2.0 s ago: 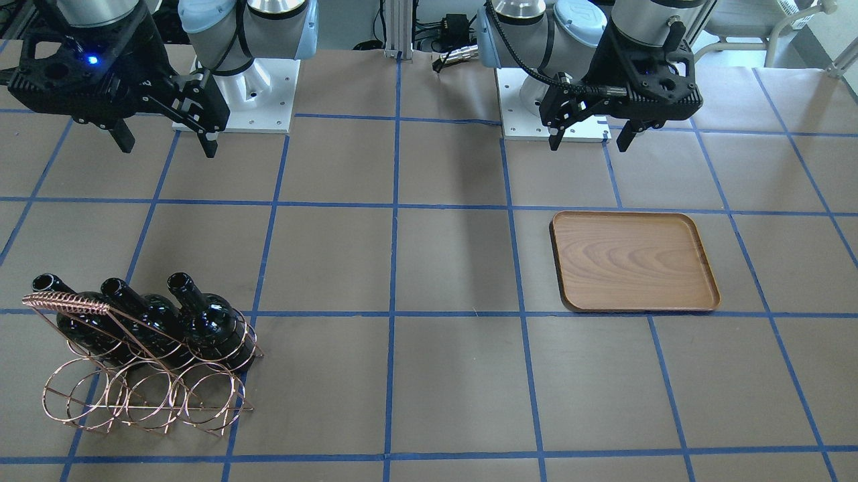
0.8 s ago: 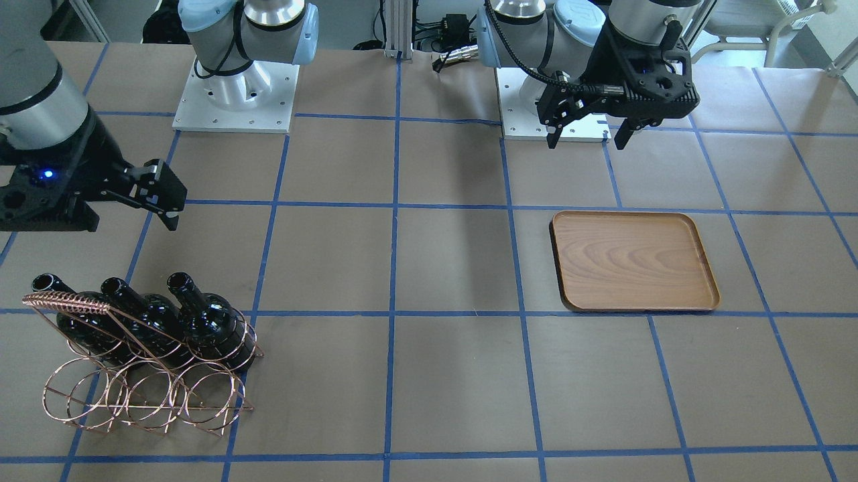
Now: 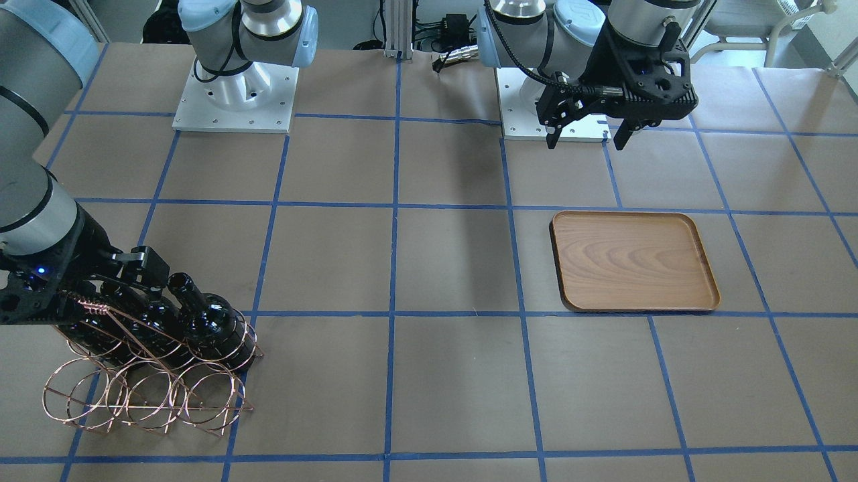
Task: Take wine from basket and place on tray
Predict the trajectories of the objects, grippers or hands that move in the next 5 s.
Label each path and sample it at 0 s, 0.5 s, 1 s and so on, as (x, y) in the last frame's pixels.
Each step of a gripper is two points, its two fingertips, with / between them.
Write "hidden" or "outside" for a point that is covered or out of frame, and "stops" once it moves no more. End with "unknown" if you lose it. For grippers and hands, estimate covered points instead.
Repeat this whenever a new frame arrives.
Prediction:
dark wine bottle: (153, 325) (153, 325) (153, 283) (154, 234) (187, 202) (289, 205) (390, 209) (444, 209) (450, 208) (457, 207) (459, 206)
robot's left gripper: (615, 147)/(553, 147) (616, 147)/(554, 147) (617, 147)/(556, 147) (617, 147)/(556, 148) (618, 146)/(556, 146) (627, 145)/(565, 147) (658, 151)/(596, 151) (678, 160)/(618, 161) (675, 164)/(615, 165) (639, 162)/(579, 162) (555, 161)/(497, 156)
robot's right gripper: (158, 294)/(95, 295) (152, 300)/(108, 300) (127, 292)/(101, 292) (85, 210)/(54, 209) (171, 150)/(145, 148) (333, 169)/(311, 164) (430, 176)/(411, 171) (467, 172)/(449, 167) (476, 174)/(446, 167) (441, 182)/(382, 174) (324, 177)/(257, 176)

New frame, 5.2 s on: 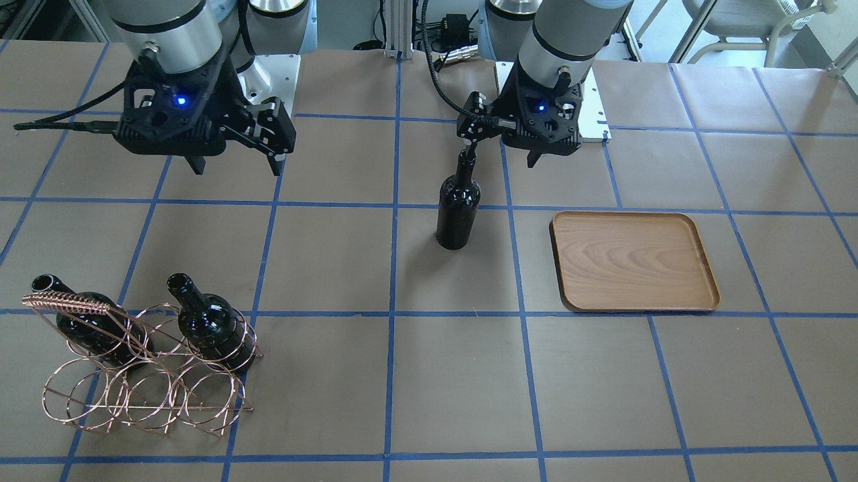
dark wine bottle: (459, 206) (459, 206) (459, 206) (458, 206) (457, 206) (523, 213) (589, 220) (628, 225) (640, 229) (652, 232) (656, 233)
robot's left gripper: (528, 164)/(472, 156) (499, 170)/(446, 162) (491, 174)/(443, 168) (484, 177)/(449, 172) (474, 177)/(456, 175) (498, 176)/(479, 173) (602, 185)/(582, 181) (686, 192)/(666, 187) (701, 199)/(682, 194) (700, 209)/(682, 204) (705, 209)/(677, 201)
robot's right gripper: (280, 172)/(209, 170) (260, 161)/(187, 160) stops

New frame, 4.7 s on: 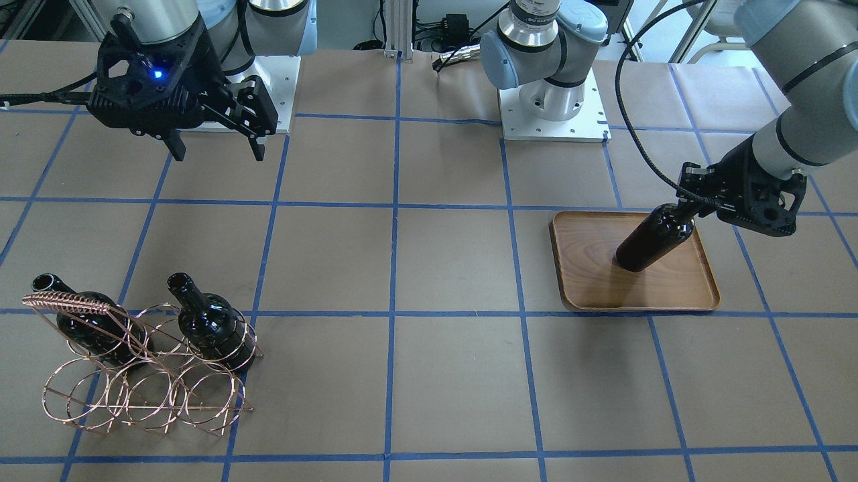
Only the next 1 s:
robot's left gripper: (700, 210)/(681, 205) (714, 205)/(672, 194) (726, 172)/(669, 167)

